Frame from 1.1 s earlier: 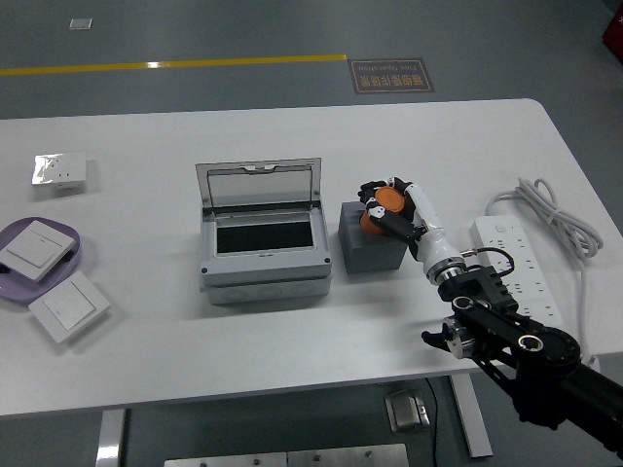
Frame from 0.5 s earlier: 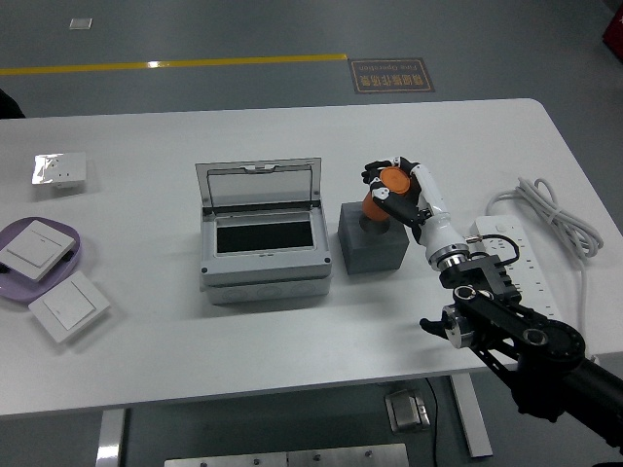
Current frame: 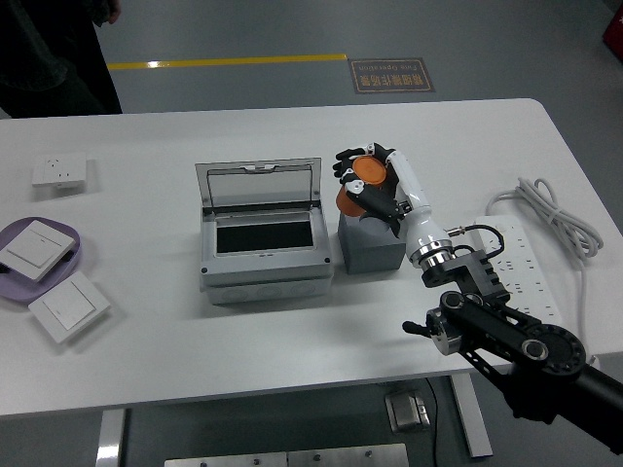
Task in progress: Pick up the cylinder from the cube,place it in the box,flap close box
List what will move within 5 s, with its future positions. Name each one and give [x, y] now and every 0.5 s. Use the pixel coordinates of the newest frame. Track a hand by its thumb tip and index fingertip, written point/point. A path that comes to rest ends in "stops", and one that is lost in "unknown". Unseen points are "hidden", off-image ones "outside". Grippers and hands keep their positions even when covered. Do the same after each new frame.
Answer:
orange cylinder: [361, 187] [305, 215] [279, 224] [276, 221] [276, 218] [269, 227] [268, 235] stops
grey box with transparent flap: [264, 234] [264, 234] [264, 234] [264, 234] [264, 234] [265, 233] [265, 233] [265, 234] [265, 237] [265, 244] [266, 249]
white and black robot hand: [346, 179]/[336, 170] [274, 212]/[263, 199] [246, 233]/[236, 215] [247, 233]/[237, 210] [247, 228]/[233, 200] [241, 240]/[230, 192] [230, 213]/[236, 155] [224, 178]/[248, 116] [250, 191]/[263, 139] [248, 235]/[255, 184] [264, 226]/[273, 183]
human hand on the left: outside outside outside outside outside outside outside [215, 164]/[198, 206] [223, 167]/[201, 210] [223, 173]/[199, 212] [193, 138]/[175, 173]
human hand on the right: [110, 21]/[114, 21] [241, 36]/[246, 38] [318, 85]/[325, 89] [348, 102]/[358, 107] [348, 102]/[357, 107] [344, 103]/[354, 107] [319, 126]/[337, 145] [291, 161]/[323, 199] [294, 164]/[327, 204] [297, 166]/[331, 197] [284, 146]/[304, 169]

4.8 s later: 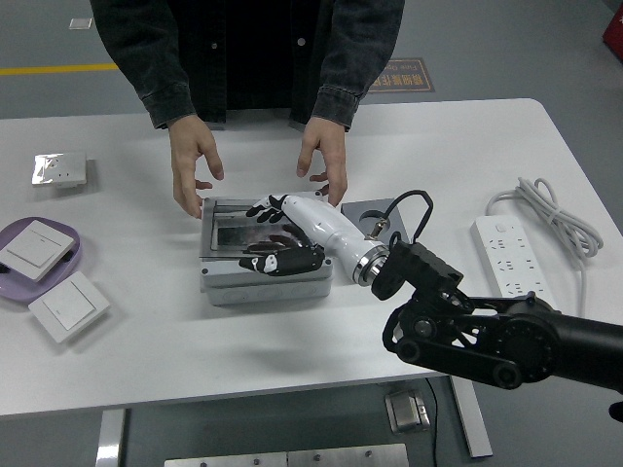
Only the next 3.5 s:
white and black robot hand: [239, 262]/[247, 213] [301, 171]/[311, 137] [375, 161]/[385, 135] [411, 171]/[421, 149] [424, 173]/[436, 149] [439, 173]/[449, 155] [452, 170]/[462, 155] [453, 170]/[462, 155]
human hand on the left: [220, 178]/[198, 214] [153, 79]/[142, 111] outside outside outside outside outside outside
human hand on the right: [301, 175]/[334, 204] [259, 103]/[260, 117] outside outside outside outside outside outside

